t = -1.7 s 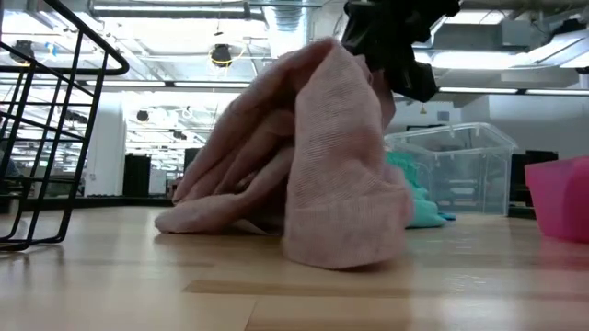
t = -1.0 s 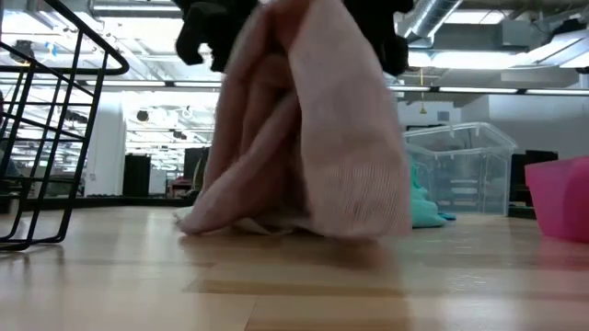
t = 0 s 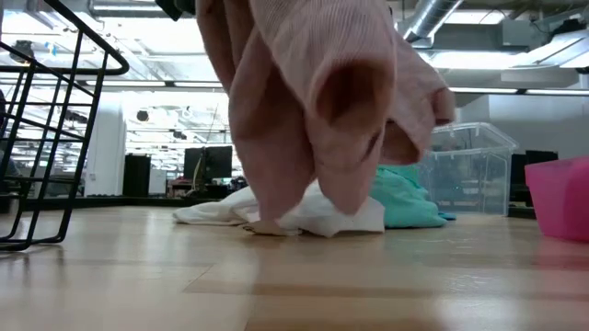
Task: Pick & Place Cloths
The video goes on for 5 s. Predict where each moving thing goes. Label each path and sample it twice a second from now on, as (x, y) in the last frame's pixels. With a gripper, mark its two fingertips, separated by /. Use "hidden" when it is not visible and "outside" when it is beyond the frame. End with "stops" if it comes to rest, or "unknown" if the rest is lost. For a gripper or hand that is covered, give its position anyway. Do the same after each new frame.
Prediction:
pink ribbed garment: (318, 83) (321, 76) (297, 54) (280, 44) (279, 48) (265, 29) (311, 23) (282, 23) (253, 22) (224, 22) (136, 33)
robot's left gripper: (323, 14)/(321, 13) (320, 6)/(319, 5) outside outside outside outside outside outside outside outside outside
robot's right gripper: outside/(315, 8) (345, 12)/(336, 36) (333, 11)/(326, 39) outside outside outside outside outside outside outside outside

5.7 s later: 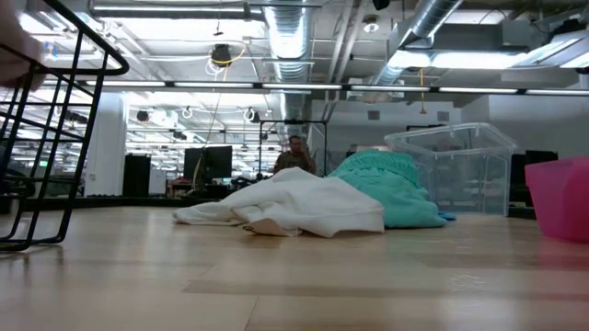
pink ribbed garment: (13, 48) (9, 90) (36, 114) (63, 138) (63, 134) (64, 130) stops
teal garment: (382, 191) (382, 191) (382, 191) (382, 191) (382, 191) (382, 191) (384, 193) (389, 197) (370, 161) (358, 112) (383, 96)
white cloth: (287, 205) (287, 205) (287, 205) (287, 205) (287, 205) (287, 205) (288, 205) (290, 203) (284, 189) (278, 189) (279, 208)
black wire basket: (44, 133) (32, 131) (54, 134) (75, 138) stops
robot's left gripper: outside outside outside (1, 161)/outside (15, 45)/outside outside outside outside outside outside outside
robot's right gripper: outside outside outside/(335, 4) outside/(336, 5) outside/(336, 5) (341, 88)/(348, 97) (350, 164)/(352, 160) (362, 221)/(363, 213) (340, 153)/(340, 153) (366, 57)/(366, 57) (421, 21)/(422, 21)

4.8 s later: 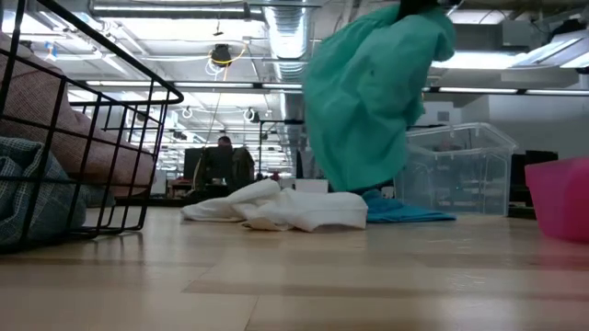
teal garment: (370, 92) (404, 102) (437, 111) (448, 127) (443, 148) (437, 169) (437, 173) (439, 175) (442, 176) (445, 178) (445, 181)
robot's right gripper: (398, 27)/(399, 27) (450, 18)/(451, 18) (467, 45)/(467, 45) (457, 123)/(458, 123) (450, 164)/(451, 164) (456, 204)/(457, 204) (447, 182)/(456, 178) (401, 123)/(416, 125) (404, 149)/(412, 149) (436, 173)/(437, 172) (452, 210)/(453, 209)

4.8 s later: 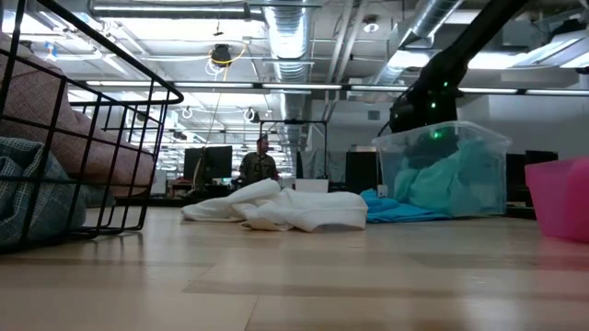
teal garment: (446, 179) (443, 179) (443, 178) (443, 178) (443, 178) (443, 178) (443, 178) (440, 179) (436, 179) stops
blue cloth: (389, 208) (389, 208) (389, 208) (389, 208) (389, 208) (389, 208) (386, 208) (366, 173) (342, 129) (318, 85) (358, 89)
robot's left gripper: outside outside outside (305, 50)/(317, 34) (326, 137)/(344, 133) (321, 183)/(339, 185) (319, 214)/(325, 216) (326, 139)/(326, 139) (325, 50)/(325, 50) (327, 25)/(327, 25) (323, 25)/(324, 24)
robot's right gripper: (448, 197)/(449, 197) (442, 186)/(447, 185) (432, 124)/(448, 129) (431, 85)/(444, 97) (430, 80)/(442, 93) (430, 80)/(442, 93) (430, 79)/(441, 92) (429, 69)/(435, 85) (383, 24)/(375, 39) (325, 70)/(323, 75) (330, 57)/(330, 58)

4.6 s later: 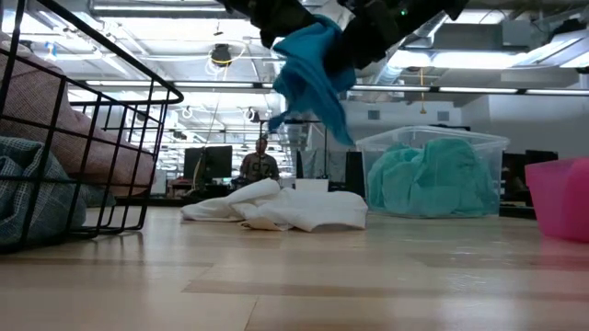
blue cloth: (313, 76) (369, 92) (426, 109) (424, 126) (422, 143) (421, 150) stops
white cloth: (279, 208) (279, 208) (279, 208) (279, 208) (279, 208) (277, 208) (265, 206) (296, 103) (293, 57) (334, 74) (387, 103)
robot's left gripper: (327, 25)/(327, 25) (318, 26)/(319, 24) (310, 34)/(314, 22) (309, 36)/(313, 24) (289, 84)/(295, 76) (288, 172)/(297, 173) (284, 211)/(287, 212) (305, 71)/(305, 71) (305, 3)/(305, 3) (305, 6)/(306, 4) (296, 30)/(301, 15)
robot's right gripper: (320, 69)/(319, 73) (343, 55)/(343, 56) (433, 100)/(434, 99) (436, 165)/(443, 164) (422, 148)/(444, 149) (419, 106)/(440, 114) (417, 102)/(437, 111) (367, 29)/(367, 53) (302, 25)/(303, 45) (294, 25)/(294, 27) (398, 73)/(399, 73)

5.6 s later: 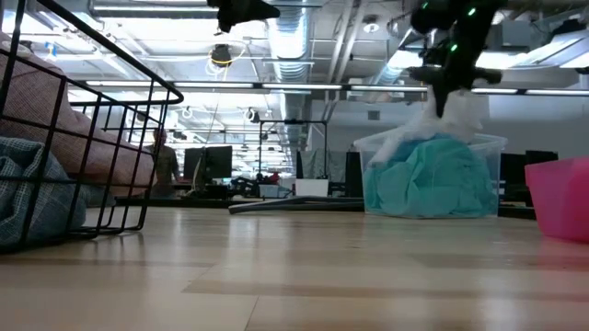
white cloth: (434, 127) (414, 160) (412, 165) (410, 157) stops
robot's left gripper: (283, 7)/outside (279, 8)/outside (278, 10)/outside (273, 3)/outside outside outside outside (110, 6)/(110, 6) (103, 25)/(103, 25) stops
robot's right gripper: (440, 113)/(441, 113) (421, 178)/(423, 178) (417, 200)/(425, 199) (406, 143)/(426, 146) (409, 33)/(422, 48) (432, 21)/(432, 22) (452, 17)/(452, 18) (454, 50)/(454, 51) (446, 68)/(445, 69) stops

